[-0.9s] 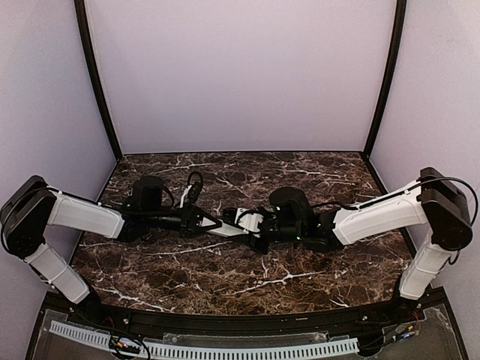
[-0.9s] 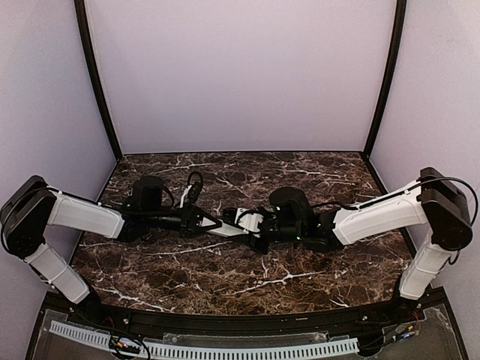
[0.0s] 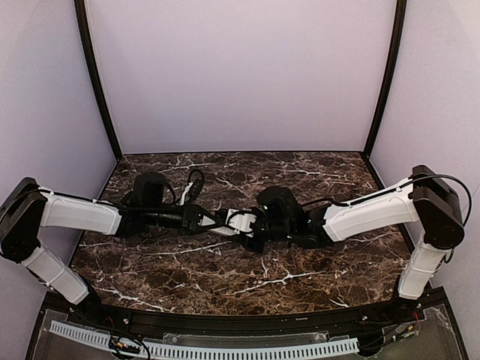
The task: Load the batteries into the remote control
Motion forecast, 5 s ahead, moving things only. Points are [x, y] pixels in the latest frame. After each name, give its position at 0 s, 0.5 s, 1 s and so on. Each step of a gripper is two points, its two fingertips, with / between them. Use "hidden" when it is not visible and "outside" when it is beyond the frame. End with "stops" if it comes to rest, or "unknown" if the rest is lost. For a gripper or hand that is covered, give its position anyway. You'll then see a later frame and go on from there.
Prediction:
white remote control: [227, 229] [228, 228] [230, 227] [232, 227] [233, 225] [241, 212] [238, 212] stops
robot's left gripper: [218, 227]/[221, 224] [209, 217]/[214, 213] [210, 213]/[213, 210] [213, 211]/[215, 209] [199, 195]/[208, 191] [180, 164]/[193, 171] [201, 192]/[208, 195] [208, 193]/[214, 196] [212, 196]/[217, 199] [216, 200]/[218, 201] [220, 203]/[221, 204]
robot's right gripper: [228, 237]/[231, 225] [228, 237]/[231, 225] [231, 237]/[234, 225] [231, 236]/[235, 224] [232, 237]/[236, 225] [241, 227]/[244, 217] [237, 225]/[242, 215] [236, 225]/[240, 215] [236, 227]/[240, 217] [236, 226]/[241, 216] [239, 229]/[244, 219]

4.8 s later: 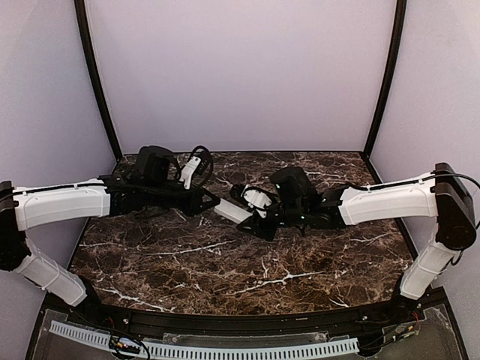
white remote control: [235, 213] [236, 214] [238, 219] [237, 223] [242, 230] [247, 236] [248, 236] [244, 217] [236, 203] [235, 208] [233, 211]
robot's left gripper: [218, 201]/[220, 202] [216, 205]/[224, 209] [188, 167]/[205, 189] [205, 191]/[209, 228] [218, 211]/[213, 240] [227, 224]/[223, 240] [228, 228]/[226, 237] [229, 217]/[231, 223] [225, 208]/[229, 208] [225, 214]/[229, 213] [224, 218]/[229, 216]
robot's right gripper: [237, 227]/[242, 218] [239, 228]/[243, 218] [240, 228]/[244, 220] [239, 236]/[240, 230] [240, 242]/[239, 237] [239, 244]/[239, 240] [241, 247]/[241, 241] [277, 184]/[285, 173] [278, 193]/[288, 183] stops

